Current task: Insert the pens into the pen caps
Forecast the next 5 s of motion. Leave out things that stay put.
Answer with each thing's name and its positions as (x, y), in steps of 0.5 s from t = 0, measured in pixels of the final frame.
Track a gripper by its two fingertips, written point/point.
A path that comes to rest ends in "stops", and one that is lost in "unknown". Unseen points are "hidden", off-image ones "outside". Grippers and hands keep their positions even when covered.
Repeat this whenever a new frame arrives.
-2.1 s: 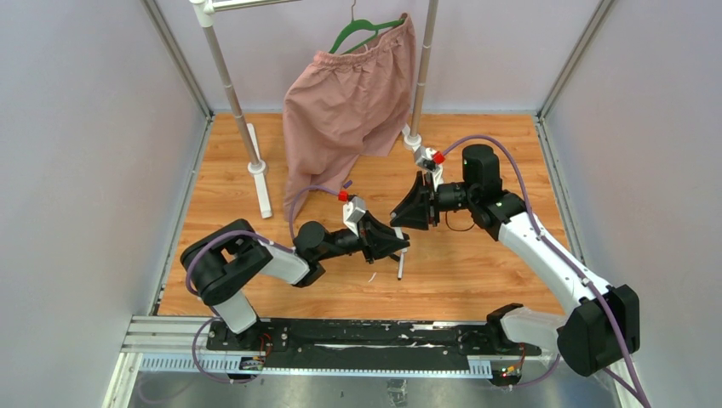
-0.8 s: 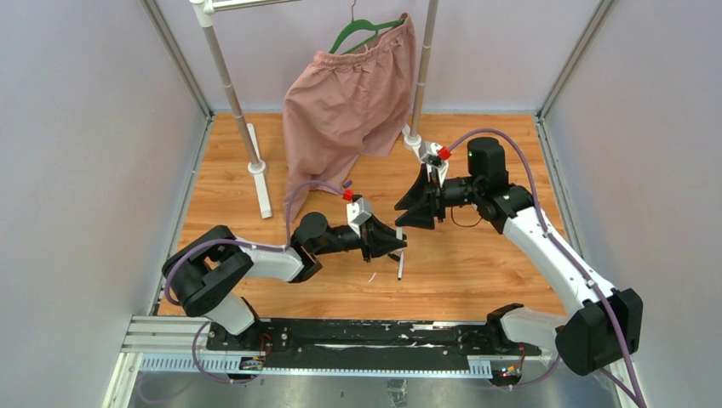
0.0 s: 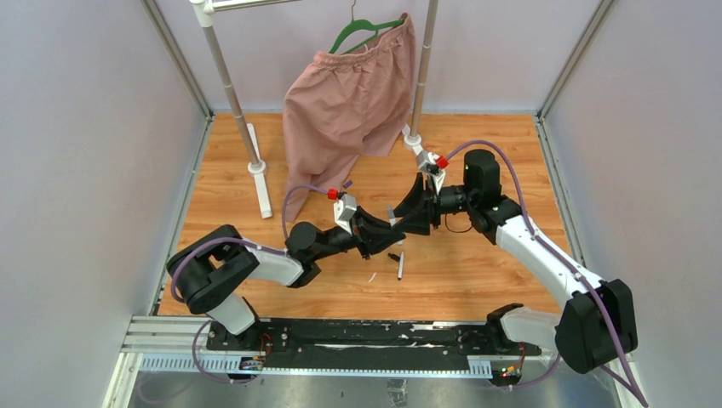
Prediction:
white pen with grey cap: (395, 225) (395, 223) (418, 207) (456, 210) (468, 212) stops
robot's left gripper: (405, 230)/(405, 234) (403, 225)/(406, 234) (374, 212)/(387, 234) (359, 212)/(376, 232) (358, 211)/(374, 231) (357, 211)/(373, 232) (356, 211)/(373, 232) (350, 207)/(368, 229) (352, 210)/(368, 227) (358, 222)/(374, 234) (368, 241)/(388, 254)
robot's right gripper: (391, 229)/(390, 216) (388, 223)/(388, 222) (411, 205)/(411, 205) (453, 204)/(453, 203) (467, 212)/(469, 211) (470, 212)/(477, 207) (469, 207)/(476, 202) (450, 196)/(456, 190) (431, 198)/(435, 189) (427, 207)/(431, 199) (432, 203)/(437, 194)

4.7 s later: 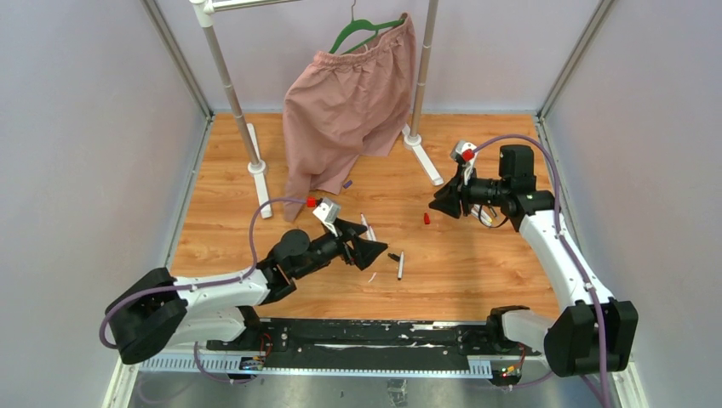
white pen with black tip: (400, 266) (400, 266) (400, 266) hidden hidden hidden hidden hidden (364, 275) stops
robot's left gripper: (367, 228)/(386, 243) (377, 254)/(395, 266) (390, 264)/(405, 271) (396, 264)/(406, 268) (399, 267)/(402, 269) (372, 278)/(375, 280) (362, 274)/(366, 276) (358, 274)/(365, 278) (355, 269)/(366, 276) (352, 264)/(363, 271) (351, 263)/(362, 270)
robot's right gripper: (430, 204)/(434, 196) (432, 202)/(438, 194) (432, 202)/(438, 194) (432, 202)/(438, 194) (432, 202)/(438, 194) (432, 202)/(438, 193) (429, 216)/(433, 206) (419, 239)/(419, 226) (405, 265)/(404, 253) (400, 267)/(400, 253) (396, 260)/(396, 256)

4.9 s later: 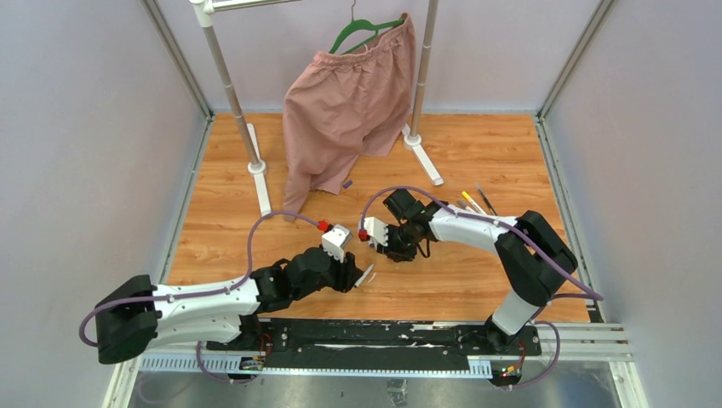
robot's right gripper: (396, 261)/(396, 256) (408, 260)/(407, 257) (416, 250)/(412, 247) (418, 237)/(408, 229) (414, 247)/(414, 222) (411, 242)/(423, 233) (410, 249)/(414, 230) (410, 234)/(417, 228) (411, 238)/(422, 233) (406, 234)/(413, 224) (410, 230)/(416, 220)

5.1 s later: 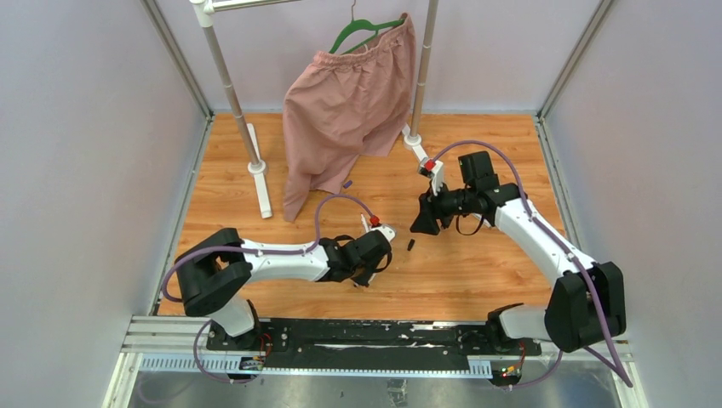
white pen with black tip: (364, 275) (378, 254) (391, 232) (402, 216) (406, 214) (409, 214) (410, 219) stops
robot's left gripper: (365, 272)/(368, 275) (368, 270)/(368, 271) (391, 232)/(392, 232) (403, 211)/(404, 211) (410, 208)/(410, 208) (401, 209)/(408, 214) (403, 219)/(408, 230) (412, 220)/(418, 230) (406, 215)/(413, 224) (417, 218)/(418, 219) (413, 213)/(414, 214)
robot's right gripper: (411, 229)/(417, 219) (416, 224)/(422, 213) (416, 231)/(418, 213) (410, 231)/(412, 215) (406, 226)/(408, 216) (407, 224)/(407, 224) (410, 232)/(410, 232) (410, 233)/(410, 233) (410, 236)/(410, 236) (410, 236)/(410, 236) (409, 237)/(408, 228)

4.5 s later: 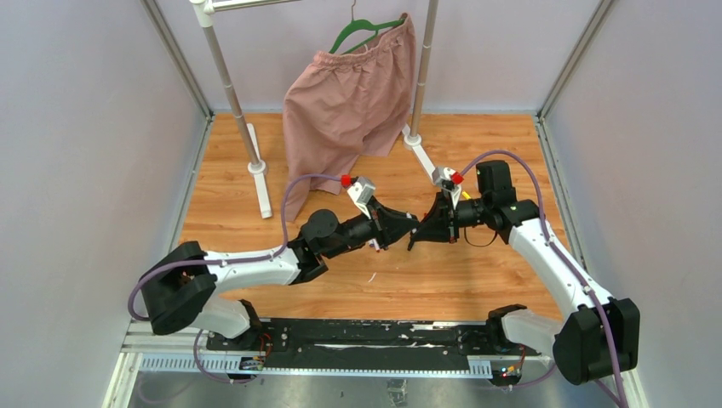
white pen with black tip: (413, 223) (411, 220) (409, 217) (412, 218) (422, 213) (441, 201) (449, 198) stops
robot's left gripper: (417, 218)/(418, 219) (413, 213)/(413, 213) (411, 210)/(412, 211) (407, 211)/(410, 215) (388, 224)/(401, 238) (404, 236)/(418, 245) (406, 231)/(420, 240) (407, 237)/(417, 245) (409, 241)/(412, 243) (388, 259)/(390, 262) (376, 269)/(379, 272)
robot's right gripper: (410, 236)/(410, 236) (409, 237)/(408, 227) (406, 229)/(406, 224) (406, 227)/(405, 227) (420, 219)/(420, 219) (442, 207)/(443, 207) (448, 205)/(448, 205) stops

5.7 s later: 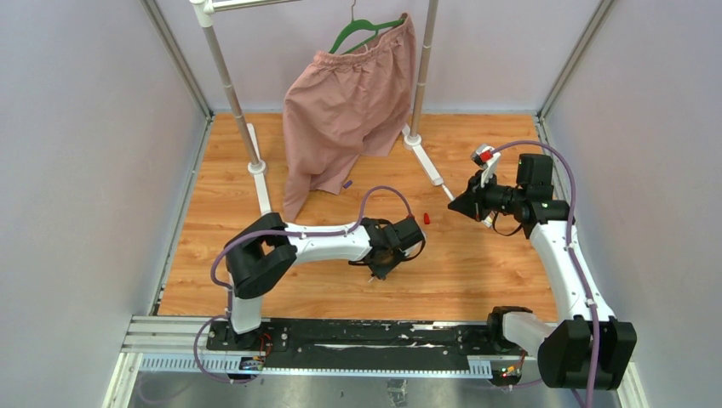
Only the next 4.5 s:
white pen with black tip: (451, 198) (451, 198) (453, 174) (433, 186) (416, 192) (408, 197) (408, 198) (410, 195) stops
black pen cap: hidden hidden hidden (386, 179) (395, 174) (396, 173) (395, 175) (398, 177) stops
robot's left gripper: (376, 268)/(380, 273) (378, 269)/(378, 270) (387, 197)/(388, 198) (382, 172)/(383, 173) (388, 162)/(389, 163) (387, 165)/(388, 165) (390, 167)/(391, 168) (393, 170)/(394, 171) stops
robot's right gripper: (451, 204)/(451, 204) (450, 204)/(450, 203) (449, 179)/(450, 179) (426, 191)/(426, 190) (418, 195)/(418, 194) (404, 205)/(404, 204) (405, 204)/(405, 204) (407, 200)/(407, 199) stops

